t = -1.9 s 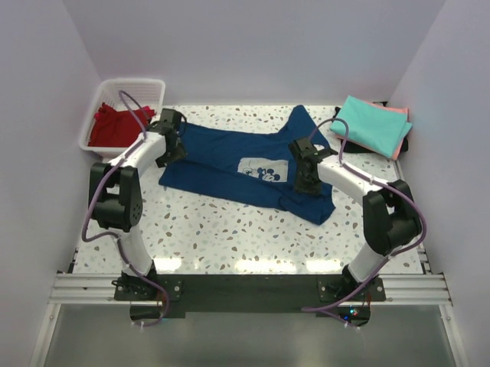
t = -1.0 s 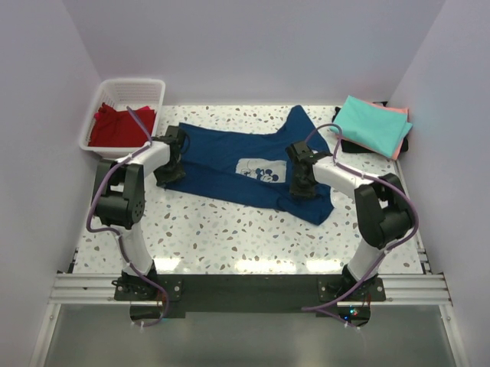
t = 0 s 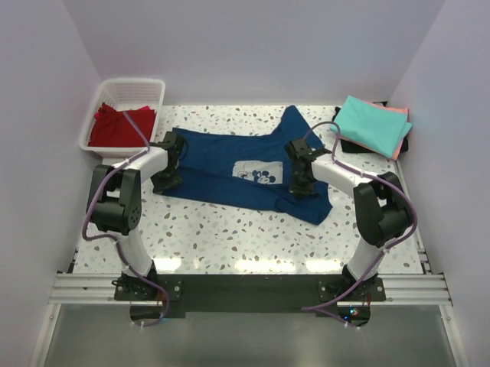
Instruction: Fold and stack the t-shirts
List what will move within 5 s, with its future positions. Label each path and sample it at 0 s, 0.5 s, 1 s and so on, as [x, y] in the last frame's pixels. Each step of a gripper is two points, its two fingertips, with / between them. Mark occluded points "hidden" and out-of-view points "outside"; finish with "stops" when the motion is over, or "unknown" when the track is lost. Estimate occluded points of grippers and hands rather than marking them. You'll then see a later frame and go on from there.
navy blue t-shirt with cartoon print: [250, 169] [248, 170] [248, 171] [248, 170] [248, 170] [248, 169] [248, 169] [249, 169] [250, 170] [250, 181] [251, 184]
robot's left gripper: [161, 193]/[171, 189] [158, 201]/[168, 198] [156, 208]/[166, 204] [155, 211]/[165, 207] [156, 210]/[166, 206] [157, 204]/[168, 200] [157, 204]/[167, 200] [157, 204]/[167, 200] [156, 205]/[166, 200] [153, 216]/[163, 211] [145, 229]/[154, 224]
robot's right gripper: [297, 196]/[297, 196] [295, 184]/[295, 184] [282, 170]/[282, 170] [278, 151]/[279, 151] [286, 169]/[299, 168] [303, 199]/[317, 200] [309, 209]/[321, 212] [316, 208]/[316, 208] [328, 210]/[328, 210] [330, 226]/[330, 226] [332, 231]/[338, 231]

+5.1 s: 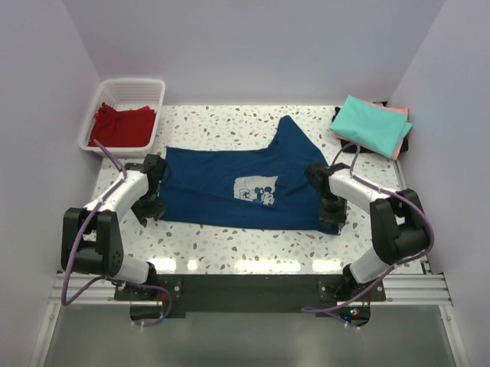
navy blue t-shirt with cartoon print: [252, 184] [252, 184] [252, 184] [251, 186] [250, 191] [251, 192] stops
robot's left gripper: [145, 225]/[154, 220] [157, 191]/[167, 187] [165, 202]/[175, 199] [162, 219]/[172, 216] [157, 235]/[167, 232] [156, 211]/[166, 207] [169, 176]/[175, 175] [161, 152]/[169, 150] [167, 159]/[174, 157] [166, 159]/[171, 158] [164, 159]/[170, 158]
robot's right gripper: [333, 228]/[340, 229] [318, 199]/[328, 200] [304, 203]/[313, 204] [296, 213]/[306, 214] [297, 217]/[306, 217] [306, 215]/[316, 215] [295, 185]/[305, 185] [290, 186]/[300, 187] stops

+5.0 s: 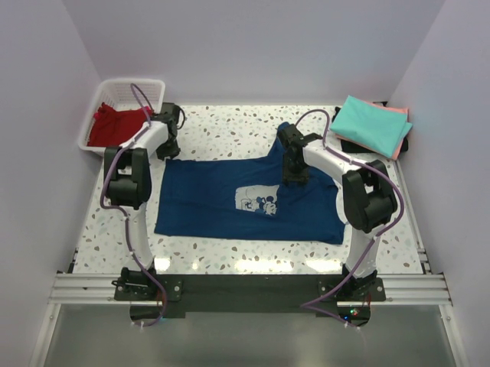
robot's left gripper: [164, 159]/[170, 158] [165, 161]/[172, 159] [166, 162]/[174, 160] [169, 160]/[172, 159] [168, 159]/[173, 158] [167, 160]/[173, 159] [169, 159]/[177, 157] [176, 155]/[176, 155] [177, 155]/[177, 155] [176, 157]/[176, 157] [173, 153]/[173, 153]
robot's right gripper: [288, 185]/[297, 185] [288, 185]/[297, 186] [290, 186]/[299, 187] [291, 187]/[300, 188] [287, 157]/[295, 158] [288, 160]/[296, 160] [287, 159]/[295, 160] [287, 158]/[296, 158] [291, 150]/[300, 151] [295, 135]/[305, 137] [289, 123]/[298, 125]

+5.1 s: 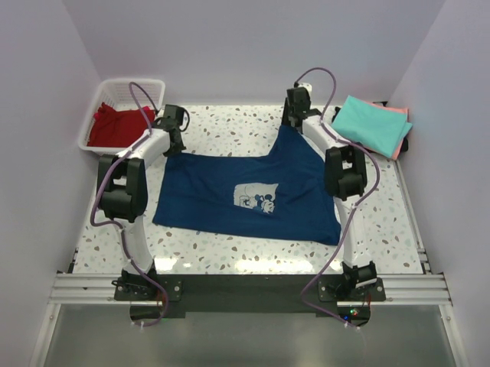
navy blue t-shirt with cartoon print: [253, 192] [253, 192] [253, 191] [252, 190] [251, 193] [249, 199] [249, 203] stops
robot's left gripper: [173, 153]/[173, 153] [173, 154]/[173, 154] [173, 148]/[173, 148] [171, 147]/[171, 147] [169, 151]/[169, 151] [168, 160]/[168, 160] [164, 174]/[164, 174] [161, 182]/[163, 181] [158, 200]/[162, 198] [166, 185]/[168, 184] [173, 190]/[174, 189]
robot's right gripper: [288, 120]/[298, 122] [289, 122]/[297, 123] [296, 124]/[296, 124] [309, 110]/[309, 110] [319, 132]/[319, 132] [326, 157]/[326, 157] [327, 179]/[327, 179] [328, 193]/[328, 193] [327, 204]/[330, 205] [321, 199]/[327, 201] [309, 182]/[317, 185]

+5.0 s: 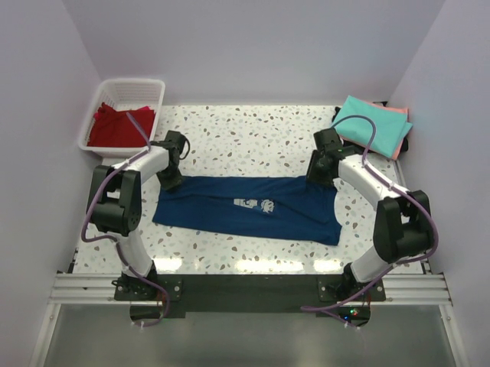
navy blue t-shirt with cartoon print: [250, 206] [250, 206] [250, 206] [249, 208] [247, 210] [247, 210] [248, 208] [249, 198] [251, 184] stops
robot's left gripper: [171, 192]/[172, 191] [166, 196]/[168, 195] [166, 196]/[168, 195] [166, 196]/[168, 195] [166, 196]/[168, 195] [166, 195]/[168, 195] [165, 195]/[167, 195] [164, 195]/[166, 194] [172, 183]/[174, 183] [187, 175]/[189, 174] [236, 166]/[239, 167]
robot's right gripper: [309, 182]/[317, 184] [304, 183]/[313, 185] [300, 188]/[301, 189] [292, 207]/[292, 207] [290, 230]/[296, 231] [301, 210]/[307, 211] [306, 199]/[312, 200] [305, 179]/[310, 180] [307, 173]/[312, 174] [314, 183]/[319, 185] [315, 201]/[319, 202]

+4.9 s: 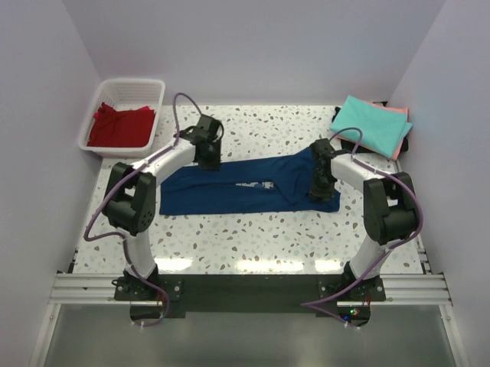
robot's left gripper: [216, 169]/[219, 169] [270, 177]/[273, 178] [283, 192]/[289, 193] [287, 196]/[294, 197] [284, 200]/[290, 200] [284, 200]/[284, 200] [279, 196]/[279, 196] [266, 196]/[270, 197] [222, 174]/[227, 174] [198, 178]/[204, 178] [194, 188]/[199, 187]
robot's right gripper: [315, 200]/[320, 201] [315, 201]/[319, 202] [314, 201]/[318, 202] [314, 201]/[318, 202] [314, 200]/[318, 201] [314, 200]/[318, 201] [319, 202]/[319, 202] [328, 202]/[330, 202] [320, 187]/[326, 188] [309, 185]/[317, 188] [307, 179]/[315, 181]

